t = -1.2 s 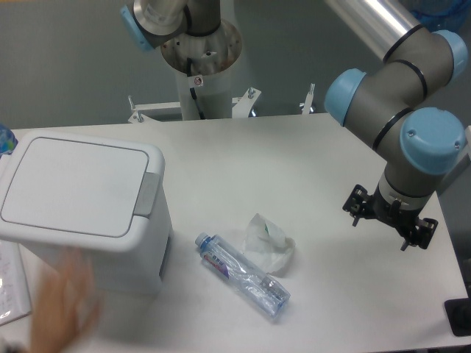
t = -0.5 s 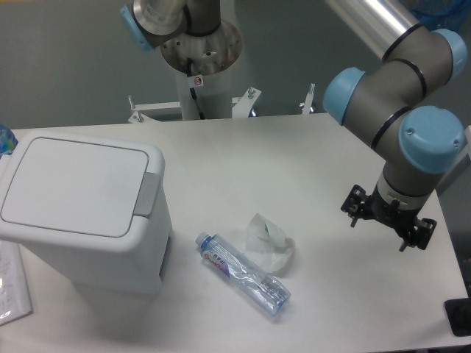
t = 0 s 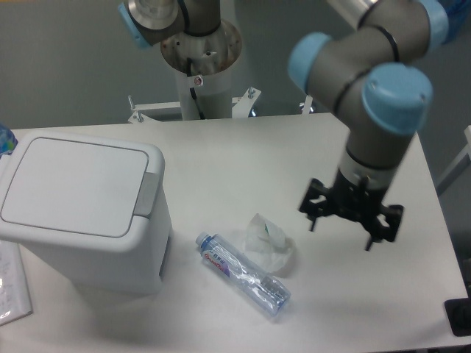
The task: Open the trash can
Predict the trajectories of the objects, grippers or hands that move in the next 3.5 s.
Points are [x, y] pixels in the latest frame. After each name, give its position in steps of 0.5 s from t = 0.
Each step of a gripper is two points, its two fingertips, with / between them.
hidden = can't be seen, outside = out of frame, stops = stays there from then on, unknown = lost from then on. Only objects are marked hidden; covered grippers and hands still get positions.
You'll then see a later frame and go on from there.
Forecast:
white trash can lid: [75, 187] [75, 187] [75, 187] [75, 187] [75, 187] [65, 175] [42, 158] [22, 153]
gripper: [368, 245]/[318, 228] [273, 218]/[216, 199] [214, 219]/[159, 200] [202, 218]/[150, 200] [203, 219]/[151, 201] [203, 219]/[151, 202] [203, 220]/[151, 202] [207, 220]/[154, 202]

